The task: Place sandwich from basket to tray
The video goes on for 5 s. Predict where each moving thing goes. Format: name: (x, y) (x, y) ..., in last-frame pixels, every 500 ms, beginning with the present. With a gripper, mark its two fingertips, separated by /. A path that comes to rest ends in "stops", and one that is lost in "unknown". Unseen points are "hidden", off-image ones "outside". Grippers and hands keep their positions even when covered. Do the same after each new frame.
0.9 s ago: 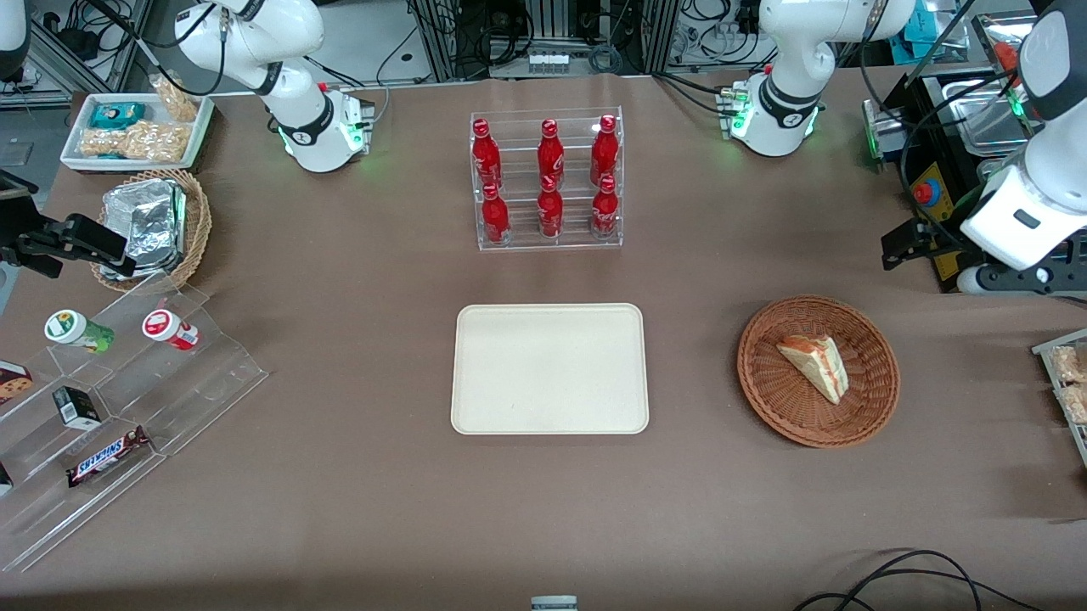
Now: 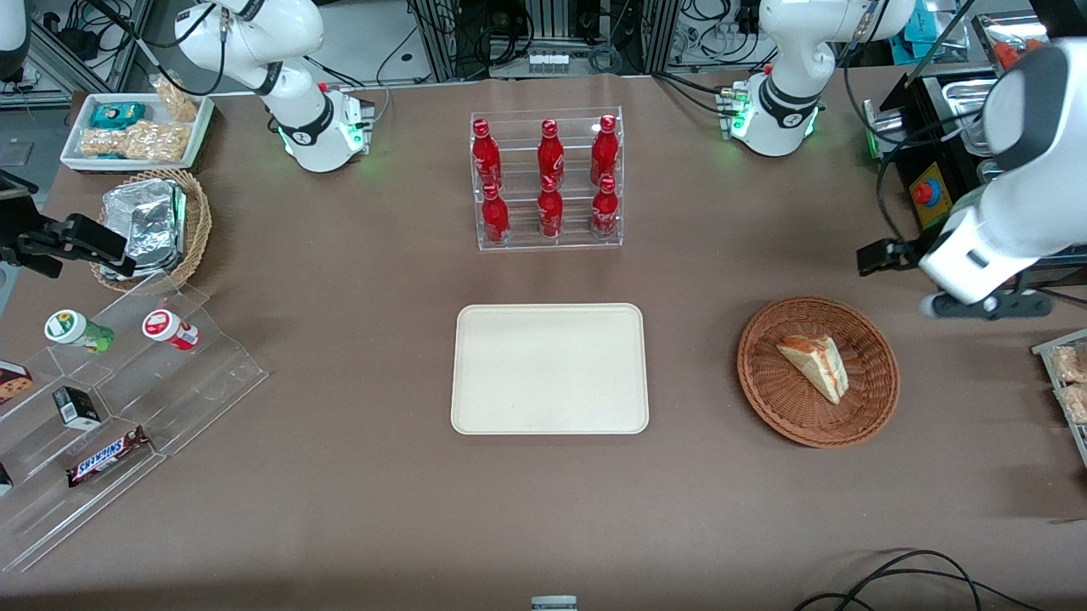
wedge sandwich: (815, 365) (815, 365) (815, 365) (806, 367) (753, 376) (683, 387) (586, 387) (554, 379) (547, 372) stops
right gripper: (939, 309)/(994, 307) (875, 352)/(920, 337) (844, 370)/(874, 349) (817, 379)/(834, 357) (753, 385)/(775, 370) (673, 391)/(700, 384) (573, 390)/(600, 389) (540, 381)/(572, 379) (531, 372)/(577, 368) (615, 368)/(665, 361) (745, 368)/(793, 355)

